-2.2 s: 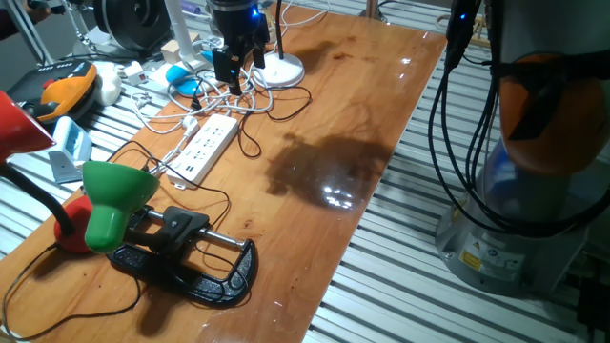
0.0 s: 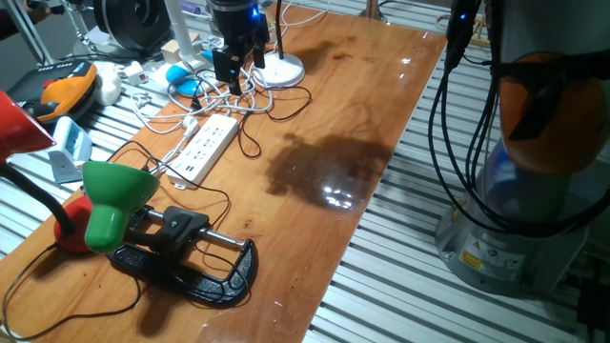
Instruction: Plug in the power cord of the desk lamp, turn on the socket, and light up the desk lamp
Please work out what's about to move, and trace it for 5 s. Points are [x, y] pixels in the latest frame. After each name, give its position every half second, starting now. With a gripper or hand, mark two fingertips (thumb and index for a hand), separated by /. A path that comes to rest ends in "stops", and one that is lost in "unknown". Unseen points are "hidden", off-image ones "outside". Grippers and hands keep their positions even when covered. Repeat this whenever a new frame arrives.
gripper: [236, 91]/[259, 67] [236, 91]/[259, 67] [238, 90]/[258, 67] [243, 86]/[252, 74] [245, 82]/[247, 80] [241, 81]/[241, 81] [235, 83]/[235, 83] [234, 84]/[234, 84] [235, 80]/[235, 80] stops

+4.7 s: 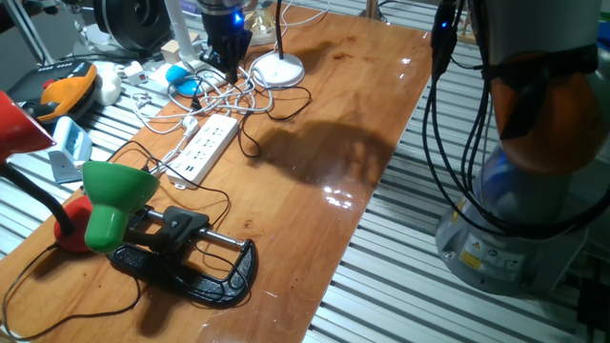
gripper: [231, 80]/[231, 80] [232, 80]/[232, 80] [231, 79]/[231, 79] [228, 78]/[228, 78] [223, 80]/[223, 80] [220, 79]/[220, 79] [216, 82]/[216, 82] [215, 82]/[215, 82] [215, 82]/[215, 82] [208, 79]/[208, 79] [204, 81]/[204, 81]

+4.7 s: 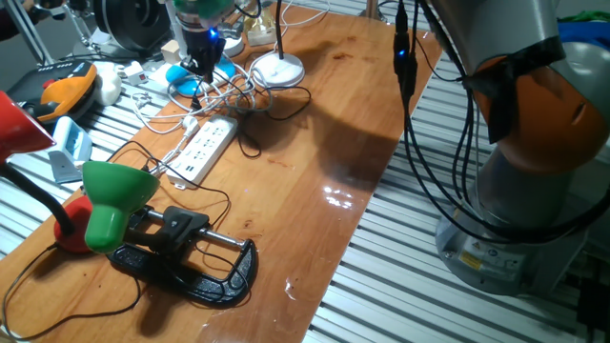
human hand: [37, 12]/[44, 10] [37, 12]/[44, 10] [38, 13]/[45, 10] [39, 16]/[47, 12] [40, 18]/[48, 13] [42, 20]/[50, 14] [43, 20]/[52, 15] [44, 20]/[54, 16] stops
gripper: [207, 80]/[207, 80] [204, 82]/[204, 82] [202, 82]/[202, 82] [204, 90]/[204, 90] [202, 93]/[202, 93] [197, 97]/[205, 90] [197, 100]/[205, 92] [197, 100]/[204, 93] stops

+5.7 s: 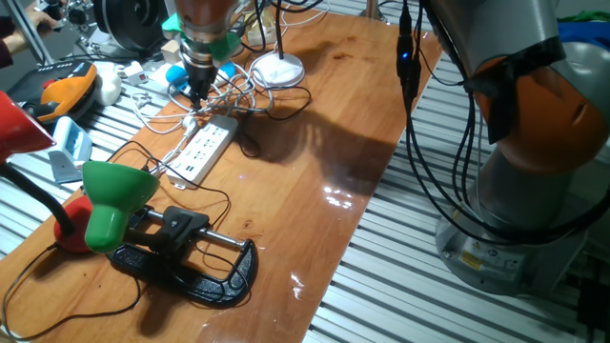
black power plug: [195, 103] [195, 103] [195, 103] [195, 103] [195, 103] [195, 103] [195, 103] [196, 104] [196, 101] [195, 95] [194, 89]
gripper: [194, 105]/[201, 98] [194, 105]/[201, 98] [194, 106]/[201, 99] [194, 107]/[200, 100] [194, 107]/[201, 100] [194, 107]/[200, 100] [193, 107]/[199, 101] [195, 106]/[198, 103] [195, 105]/[198, 102] [194, 101]/[197, 97] [193, 91]/[196, 88]

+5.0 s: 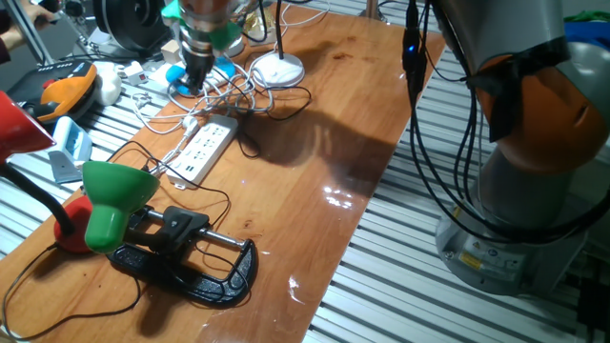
black power plug: [194, 89] [193, 79] [192, 81] [193, 83] [195, 86] [197, 89] [199, 92] [202, 93] [204, 94] [206, 96] [208, 98]
human hand: [41, 18]/[51, 14] [29, 8]/[37, 4] [28, 8]/[36, 4] [28, 8]/[36, 4] [28, 8]/[36, 4] [29, 9]/[37, 5] [31, 12]/[40, 7] [33, 13]/[44, 9] [37, 15]/[48, 11] [39, 16]/[51, 12] [41, 17]/[53, 12]
gripper: [193, 91]/[196, 88] [191, 80]/[194, 77] [191, 82]/[194, 79] [193, 85]/[196, 81] [195, 89]/[198, 85] [197, 88]/[200, 85] [197, 94]/[201, 90] [200, 93]/[204, 89] [201, 93]/[206, 90] [202, 96]/[207, 93] [205, 98]/[211, 96]

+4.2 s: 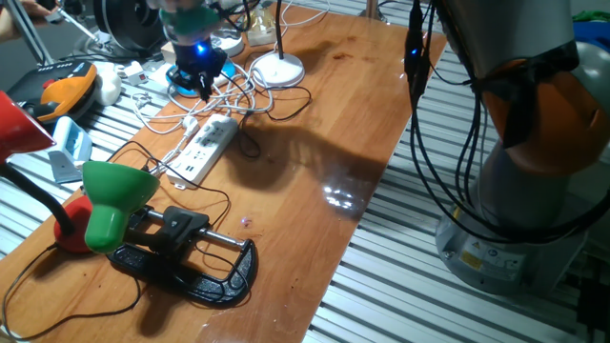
black power plug: [205, 94] [207, 96] [208, 98] [210, 101] [211, 104] [211, 107] [211, 111] [210, 116] [210, 119] stops
human hand: [38, 15]/[50, 11] [40, 17]/[52, 12] [42, 18]/[54, 12] [43, 19]/[55, 13] [43, 20]/[55, 14] [44, 21]/[55, 15] [44, 24]/[55, 16] [45, 28]/[55, 17] stops
gripper: [201, 94]/[206, 91] [202, 96]/[208, 94] [205, 100]/[212, 99] [206, 100]/[212, 100] [206, 106]/[212, 107] [207, 106]/[213, 106] [204, 111]/[210, 112] [204, 116]/[208, 118] [205, 117]/[210, 119] stops

